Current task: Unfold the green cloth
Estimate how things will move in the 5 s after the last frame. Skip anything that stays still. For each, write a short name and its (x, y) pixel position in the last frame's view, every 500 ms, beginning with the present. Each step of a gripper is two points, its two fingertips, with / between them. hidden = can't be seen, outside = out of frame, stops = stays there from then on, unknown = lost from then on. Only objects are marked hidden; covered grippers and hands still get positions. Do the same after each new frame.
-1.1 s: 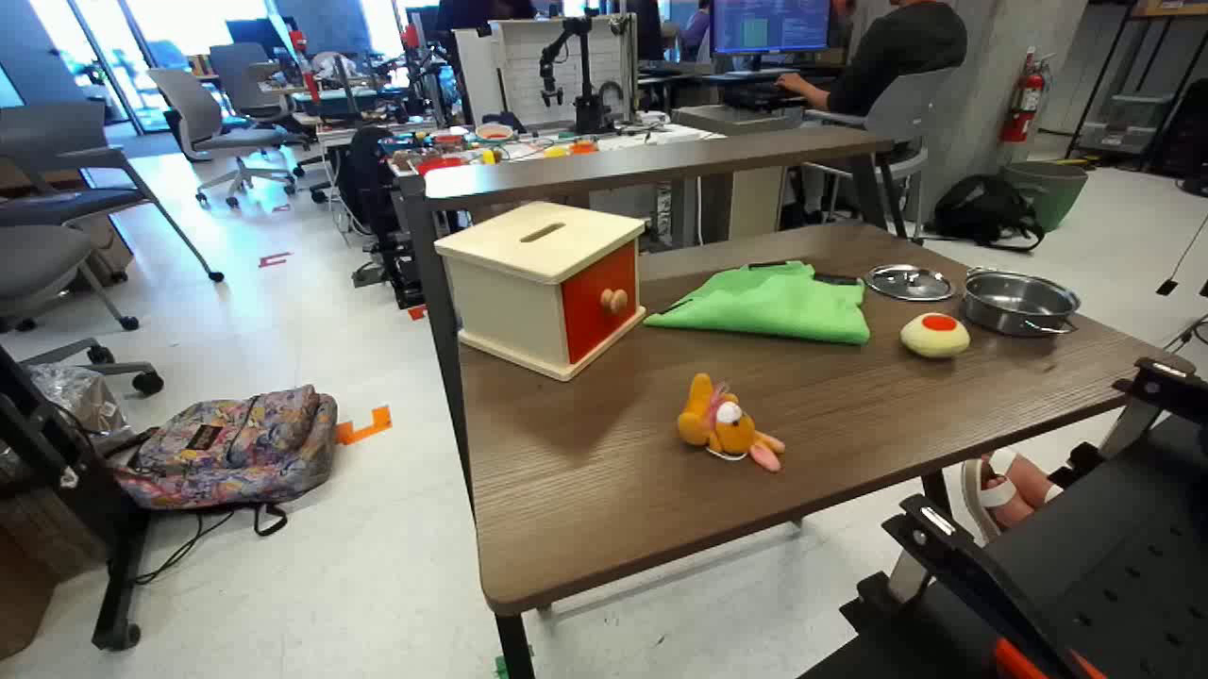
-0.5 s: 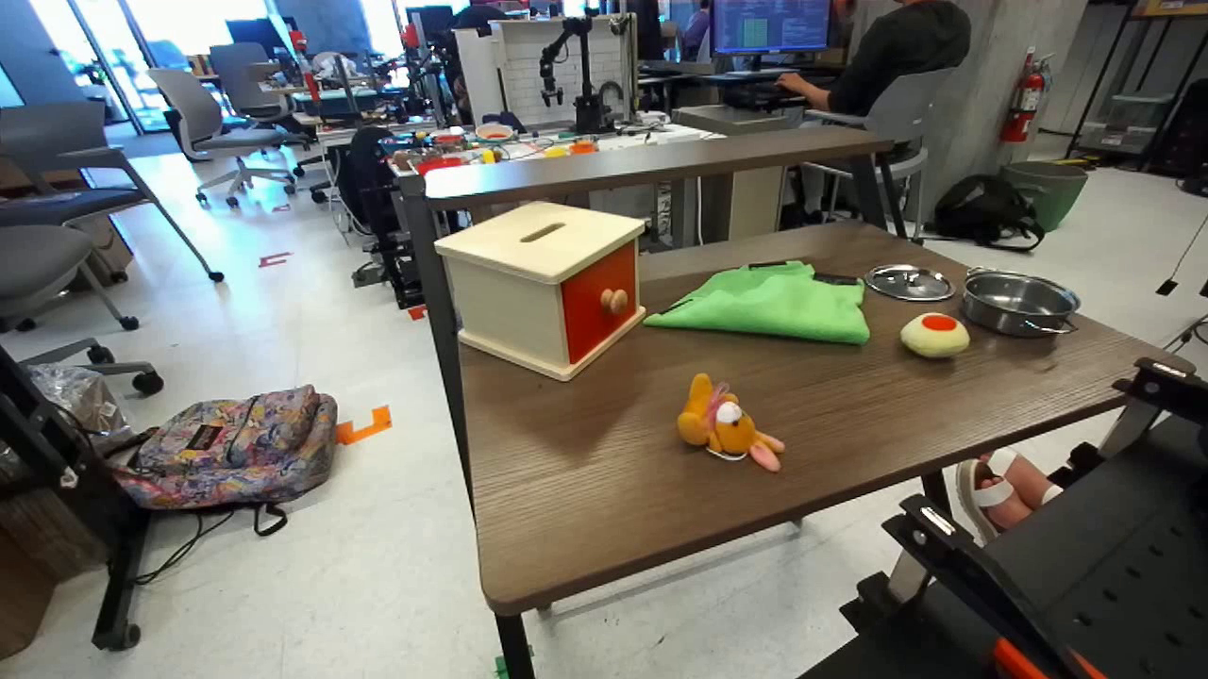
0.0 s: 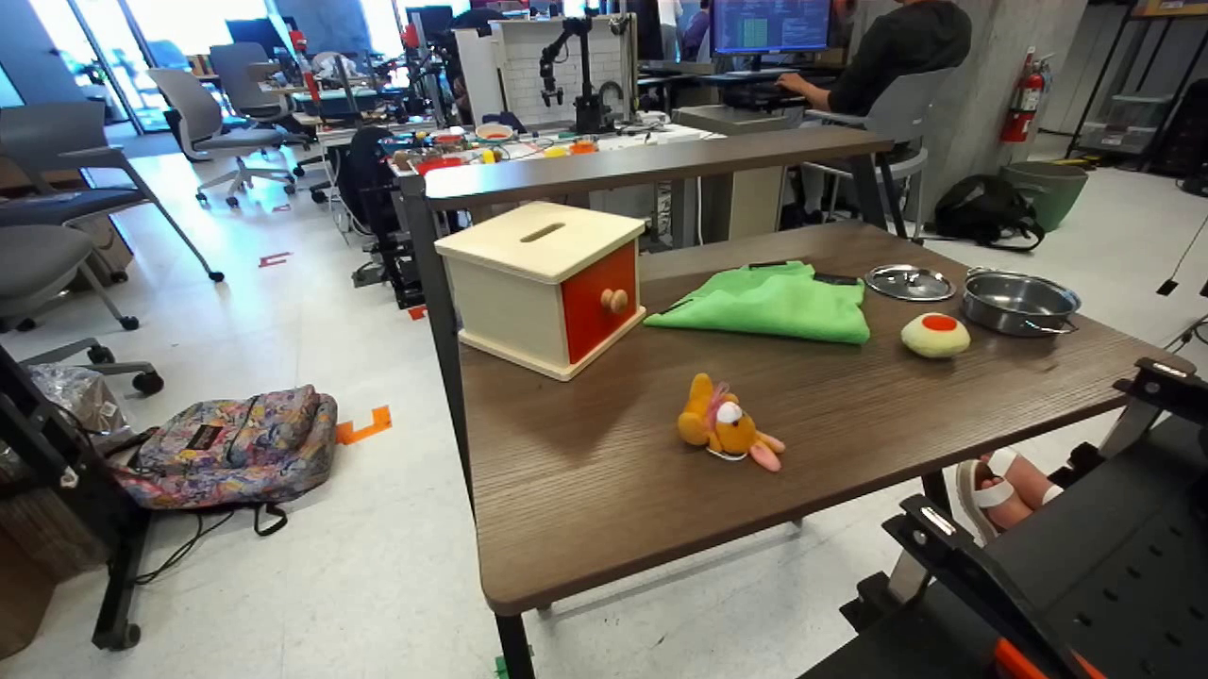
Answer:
gripper: outside (1054, 26)/(999, 46) (957, 134)/(909, 158) (919, 176)/(871, 200) (909, 184)/(866, 211) (886, 212)/(855, 240) (880, 242)/(858, 274) (871, 253)/(852, 286) (873, 253)/(856, 284) (863, 270)/(857, 283) (849, 279)/(849, 280)

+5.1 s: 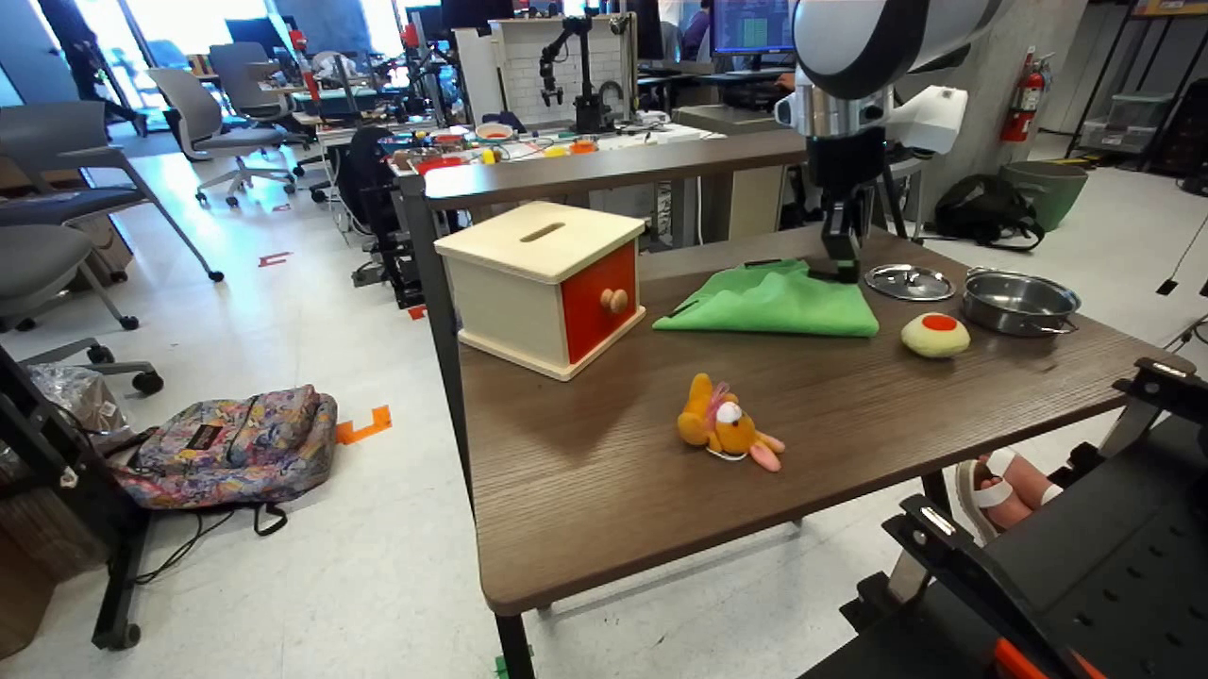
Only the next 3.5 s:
green cloth: (776, 302) (786, 296) (794, 299) (787, 305) (778, 313) (770, 342) (777, 349) (789, 366)
gripper: (850, 279)/(849, 280) (865, 263)/(864, 264) (893, 256)/(893, 257) (880, 269)/(880, 270) (890, 312)/(891, 314) (901, 361)/(903, 363) (920, 366)/(921, 368) (908, 348)/(941, 379)

